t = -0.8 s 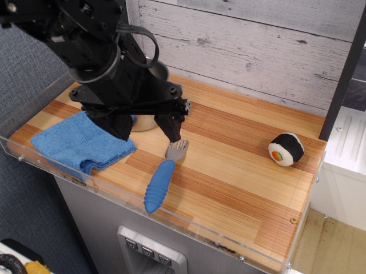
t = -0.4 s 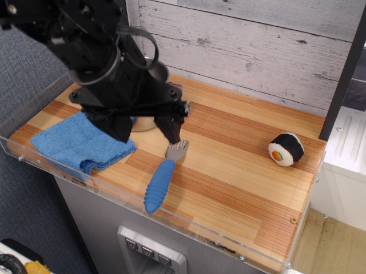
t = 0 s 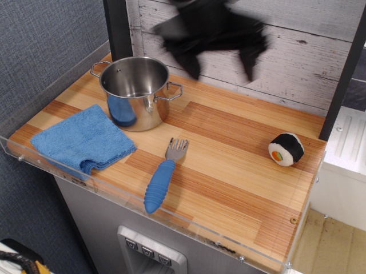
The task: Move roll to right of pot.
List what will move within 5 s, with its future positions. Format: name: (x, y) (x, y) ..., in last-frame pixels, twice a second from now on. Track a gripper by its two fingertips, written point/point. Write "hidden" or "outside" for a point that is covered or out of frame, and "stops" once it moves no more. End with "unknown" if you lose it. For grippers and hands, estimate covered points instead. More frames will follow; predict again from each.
toy sushi roll: (286, 150) (286, 150) (286, 150) (286, 150) (284, 148) (281, 147) (279, 148) (286, 126) (268, 93) (246, 76) (231, 77)
black robot gripper: (196, 79)/(250, 81) (259, 89)/(311, 96) (258, 110)/(306, 120) (252, 130)/(297, 142) (251, 144)/(296, 156) (257, 154)/(293, 164) (263, 159)/(290, 168) (270, 138)/(299, 145) (251, 106)/(282, 112) (230, 90)/(259, 94) (217, 91)/(244, 94)

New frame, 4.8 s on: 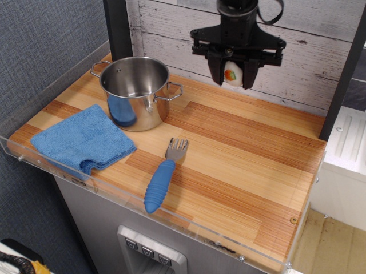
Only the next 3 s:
toy sushi roll: (234, 71) (227, 85) (220, 98) (216, 106) (216, 108) stops
black robot gripper: (220, 86)/(247, 89) (213, 98)/(239, 101) (207, 110)/(232, 114) (203, 118)/(230, 121) (201, 112)/(239, 117) (211, 101)/(252, 109) (224, 67)/(269, 73)

